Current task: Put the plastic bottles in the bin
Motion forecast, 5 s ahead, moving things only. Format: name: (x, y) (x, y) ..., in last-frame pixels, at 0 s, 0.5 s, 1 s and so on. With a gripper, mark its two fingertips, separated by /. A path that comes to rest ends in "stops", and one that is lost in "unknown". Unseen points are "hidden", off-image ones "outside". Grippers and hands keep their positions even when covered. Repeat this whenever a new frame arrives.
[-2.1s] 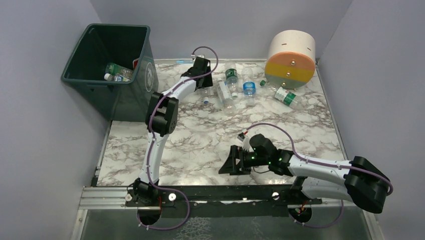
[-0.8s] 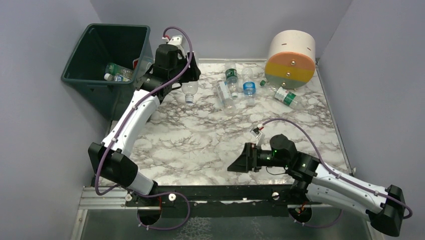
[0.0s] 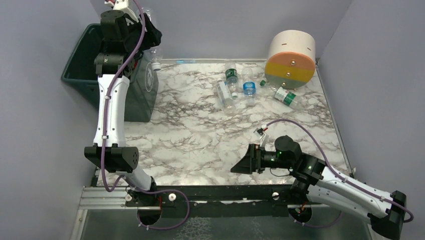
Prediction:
clear unlabelled bottle: (151, 38) (124, 34) (108, 42) (121, 50) (118, 63) stops
left gripper: (161, 36)/(143, 29) (133, 31)/(115, 27) (116, 36)/(98, 32) (121, 39)/(101, 21) (144, 34)/(123, 10) (183, 48)/(163, 26) (193, 89)/(179, 68) (199, 102)/(186, 82) (199, 105)/(187, 85) (200, 105)/(188, 86) (200, 109)/(189, 89)
right gripper: (230, 171)/(250, 145) (229, 171)/(248, 145) (228, 171)/(246, 145) (227, 171)/(245, 144) (226, 170)/(243, 144) (217, 151)/(232, 124) (213, 127)/(214, 101) (220, 106)/(219, 83) (220, 105)/(218, 84) (220, 111)/(217, 90) (221, 113)/(219, 92)

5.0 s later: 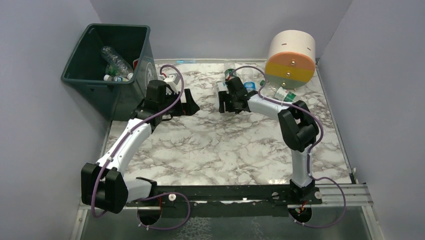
white-labelled clear bottle: (224, 95) (224, 99) (222, 100) (218, 100) (215, 101) (211, 102) (208, 103) (207, 103) (207, 103) (207, 111) (207, 116)
left gripper: (200, 109)/(189, 89) (200, 113)/(189, 93) (203, 112)/(190, 93) (206, 108)/(189, 90) (208, 102)/(186, 86) (210, 96)/(183, 82) (210, 94)/(181, 81) (209, 95)/(180, 82) (209, 96)/(181, 84) (209, 104)/(183, 90) (210, 108)/(187, 94)
right gripper: (221, 113)/(219, 92) (222, 117)/(226, 96) (220, 118)/(230, 98) (218, 119)/(231, 99) (215, 121)/(230, 101) (211, 123)/(228, 102) (209, 124)/(227, 103) (208, 125)/(226, 103) (207, 125)/(224, 102) (217, 130)/(236, 108) (222, 140)/(237, 119)

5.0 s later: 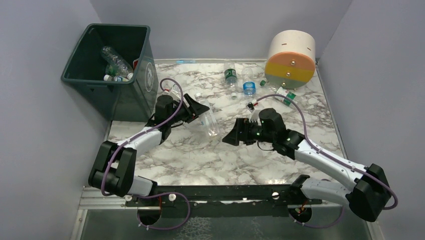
white-labelled clear bottle: (207, 116) (208, 117) (208, 117) (208, 117) (208, 117) (208, 117) (208, 117) (212, 119) (214, 118) (216, 117) (222, 116)
left gripper: (210, 108)/(187, 94) (210, 109)/(187, 94) (210, 109)/(187, 94) (210, 109)/(187, 94) (210, 109)/(187, 94) (210, 109)/(187, 94) (211, 109)/(188, 94) (214, 109)/(193, 94) (217, 107)/(197, 93) (219, 108)/(199, 93) (227, 107)/(206, 91)
right gripper: (222, 141)/(237, 119) (220, 141)/(234, 119) (219, 142)/(234, 119) (219, 143)/(234, 119) (218, 143)/(234, 120) (218, 143)/(233, 121) (218, 143)/(233, 121) (218, 145)/(232, 121) (217, 146)/(230, 123) (217, 145)/(229, 122) (219, 144)/(234, 121)

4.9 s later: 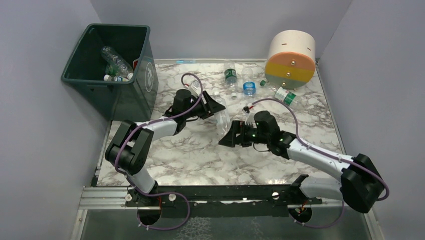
white-labelled clear bottle: (221, 116) (228, 113) (230, 107) (230, 108) (230, 108) (233, 85) (190, 50) (139, 40) (102, 38) (97, 41) (122, 41)
left gripper: (225, 107)/(205, 91) (232, 107)/(211, 90) (234, 100)/(210, 83) (234, 102)/(211, 84) (236, 102)/(212, 84) (239, 78)/(212, 59) (195, 41)/(165, 27) (140, 30)/(104, 21) (101, 29)/(59, 24) (95, 32)/(56, 27) (112, 34)/(78, 24)
right gripper: (218, 144)/(233, 121) (222, 145)/(239, 123) (224, 147)/(241, 124) (224, 147)/(241, 125) (224, 150)/(242, 127) (226, 149)/(244, 127) (227, 150)/(246, 127) (227, 151)/(247, 129) stops

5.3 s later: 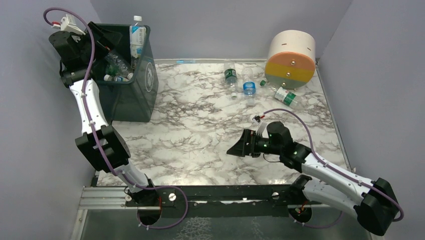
dark-green-labelled bottle: (231, 78) (231, 78) (231, 78) (231, 78) (231, 78) (231, 78) (231, 78) (233, 78) (235, 81) (235, 88) (233, 95)
left gripper: (123, 34)/(92, 23) (153, 52)/(126, 36) (183, 69)/(160, 50) (207, 84)/(188, 63) (207, 90)/(189, 69) (207, 90)/(191, 70) (208, 92)/(192, 71) (208, 94)/(192, 73) (213, 109)/(195, 89) (217, 114)/(195, 97) (218, 110)/(191, 94)
right gripper: (226, 153)/(244, 129) (224, 133)/(237, 109) (222, 113)/(230, 89) (223, 98)/(225, 75) (229, 96)/(230, 76) (231, 95)/(232, 76) (231, 96)/(234, 78) (233, 98)/(239, 80) (235, 103)/(246, 84) (238, 112)/(251, 93) (238, 119)/(254, 99)

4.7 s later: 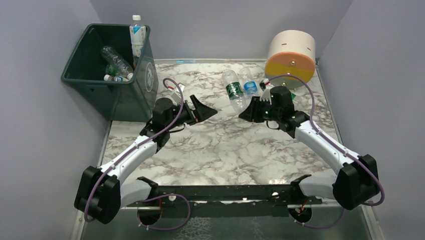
dark-green-labelled bottle: (234, 92) (232, 95) (227, 97) (215, 101) (208, 108) (209, 109) (209, 109) (210, 105) (197, 79) (153, 41) (124, 29)
left gripper: (217, 111)/(193, 95) (219, 110)/(191, 94) (219, 109)/(192, 93) (220, 108)/(193, 93) (220, 109)/(193, 93) (219, 109)/(193, 93) (218, 109)/(192, 94) (219, 105)/(193, 90) (207, 78)/(179, 64) (164, 39)/(132, 26) (134, 26)/(99, 14)
right gripper: (238, 117)/(253, 97) (237, 120)/(253, 100) (233, 122)/(250, 101) (223, 127)/(240, 105) (217, 135)/(232, 111) (218, 135)/(235, 111) (218, 135)/(234, 112) (219, 133)/(236, 109) (226, 131)/(247, 107) (228, 131)/(248, 108) (228, 134)/(248, 111)

